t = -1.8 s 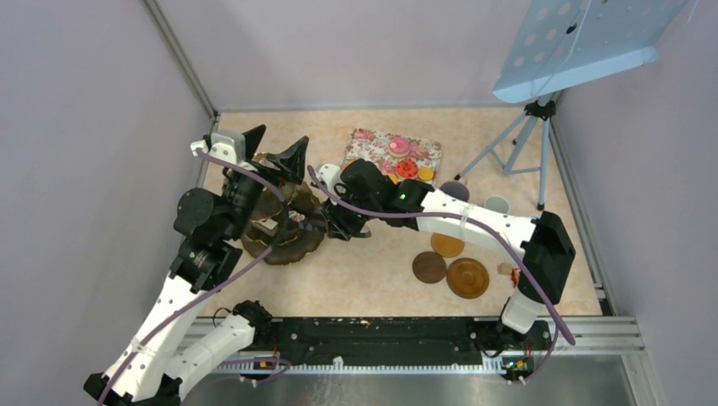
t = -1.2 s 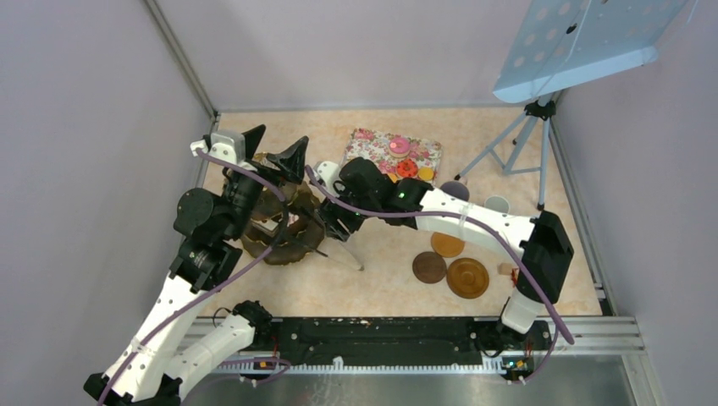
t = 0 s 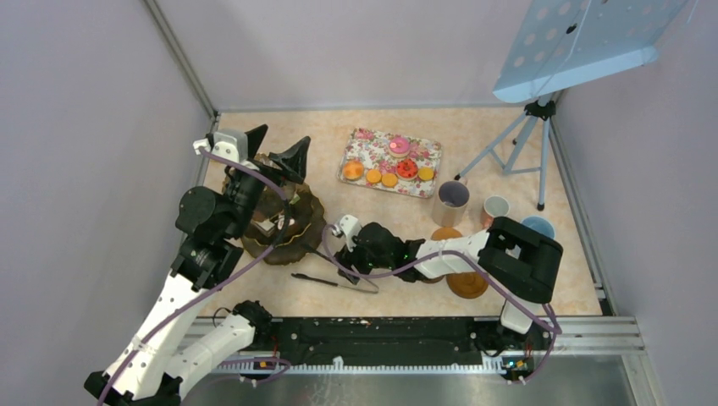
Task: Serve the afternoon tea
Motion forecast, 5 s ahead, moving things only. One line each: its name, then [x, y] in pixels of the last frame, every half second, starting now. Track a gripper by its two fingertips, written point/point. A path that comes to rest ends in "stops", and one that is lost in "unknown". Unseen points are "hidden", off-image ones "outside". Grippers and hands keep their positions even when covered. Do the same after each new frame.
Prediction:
black-tipped metal tongs: [334, 273] [343, 263] [361, 253] [364, 250] [368, 244] [366, 230] [366, 228] [372, 223] [389, 210] [404, 189] [414, 166]
robot's right gripper: [338, 271]/[350, 254] [361, 267]/[368, 260] [376, 258]/[395, 244] [370, 271]/[387, 247] [370, 257]/[381, 243] [362, 239]/[381, 228] [366, 241]/[386, 229] [370, 241]/[383, 232] [383, 229]/[396, 223] [400, 187]/[413, 185] [411, 167]/[425, 165]

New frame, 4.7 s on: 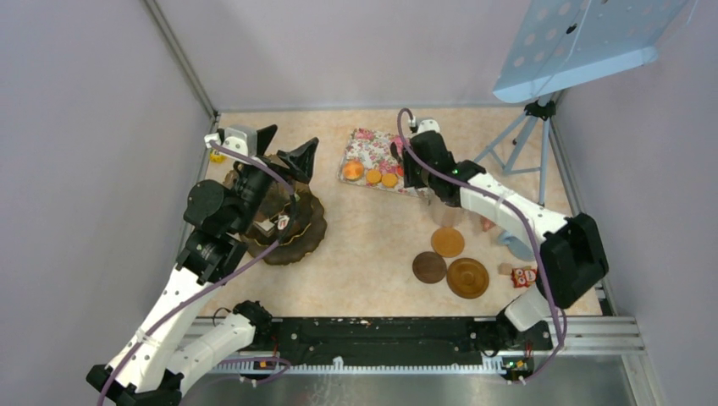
black-tipped metal tongs: [411, 174] [417, 158] [412, 157] [411, 158] [409, 157] [404, 163] [393, 187] [382, 210] [373, 220] stops
robot's right gripper: [407, 175]/[420, 174] [412, 161]/[427, 160] [407, 160]/[423, 157] [405, 162]/[422, 159] [404, 161]/[420, 158] [402, 165]/[418, 162] [398, 181]/[413, 177] [378, 215]/[395, 212] [369, 219]/[397, 215] [374, 235]/[401, 223] [359, 241]/[382, 227]

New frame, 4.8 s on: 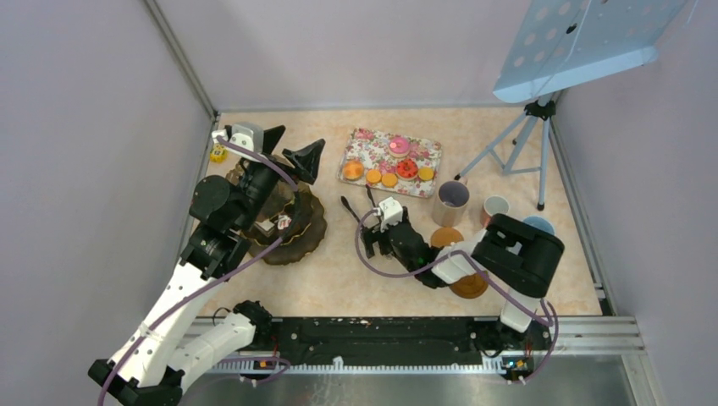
black-tipped metal tongs: [369, 220] [367, 220] [364, 219] [359, 219] [359, 217] [373, 203] [388, 189] [383, 181] [376, 177] [372, 178] [368, 180]
robot's right gripper: [362, 235]/[386, 221] [361, 238]/[380, 227] [352, 234]/[375, 220] [353, 230]/[375, 217] [356, 225]/[371, 215] [368, 227]/[378, 222] [384, 202]/[396, 200] [374, 180]/[389, 180] [371, 180]/[385, 181] [366, 180]/[380, 180] [363, 184]/[377, 182]

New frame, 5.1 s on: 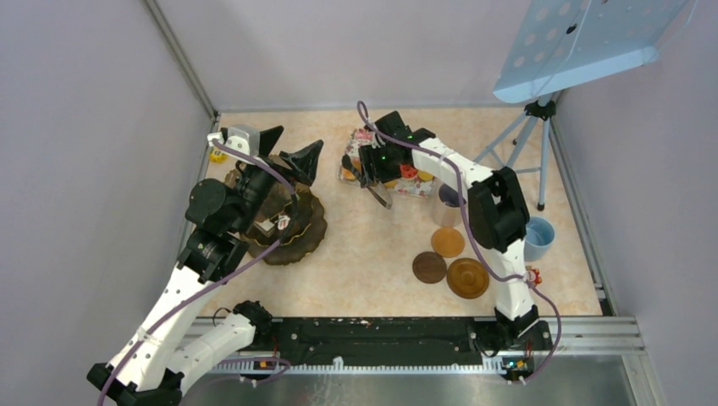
black-tipped metal tongs: [367, 181] [367, 188] [364, 192] [358, 196] [358, 192] [360, 183] [363, 176] [366, 172] [365, 171] [369, 177] [369, 188]
robot's right gripper: [362, 186]/[377, 183] [363, 194]/[378, 190] [357, 198]/[374, 193] [351, 214]/[373, 203] [358, 206]/[371, 201] [360, 192]/[370, 188] [364, 190]/[378, 187] [368, 183]/[381, 178] [368, 182]/[381, 176] [369, 184]/[375, 180] [374, 195]/[379, 191]

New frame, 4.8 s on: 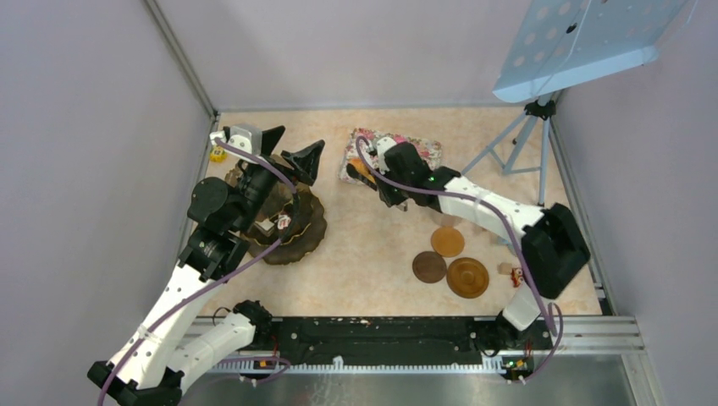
black-tipped metal tongs: [378, 185] [347, 196] [335, 207] [329, 214] [330, 217] [333, 219] [346, 210] [356, 204] [358, 204] [362, 204] [394, 188]
orange bun pastry: [359, 168] [328, 179] [310, 191] [298, 197] [293, 202] stops
robot's right gripper: [382, 196]/[388, 192] [359, 209]/[364, 204] [345, 228]/[348, 223] [325, 226]/[335, 212] [325, 231]/[339, 211] [334, 235]/[347, 222] [353, 225]/[369, 220] [342, 221]/[366, 211] [354, 212]/[371, 207] [364, 215]/[374, 211] [391, 194]/[401, 191]

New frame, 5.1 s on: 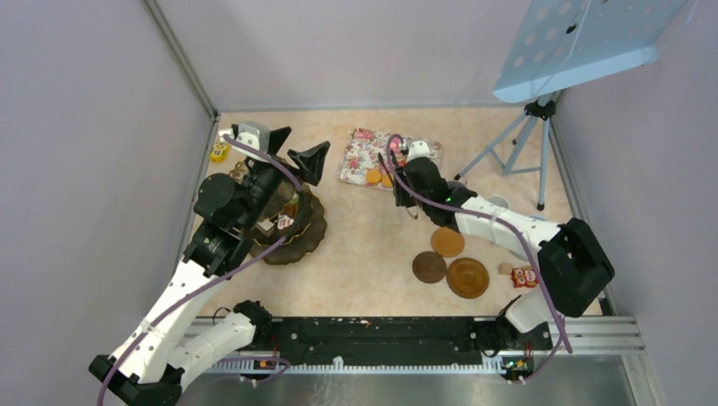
black-tipped metal tongs: [399, 185] [417, 178] [417, 180] [417, 181] [417, 178] [402, 190] [370, 224] [346, 240] [324, 248] [312, 252] [313, 261]
red iced donut: hidden [407, 169] [407, 169] [407, 169] [405, 164] [385, 175] [341, 210] [314, 228] [295, 238] [284, 243] hidden
robot's right gripper: [396, 190]/[407, 188] [415, 184]/[428, 182] [413, 189]/[427, 186] [414, 188]/[430, 185] [414, 187]/[425, 185] [411, 188]/[421, 185] [372, 238]/[380, 231] [344, 254]/[351, 246] [316, 257]/[322, 249] stops

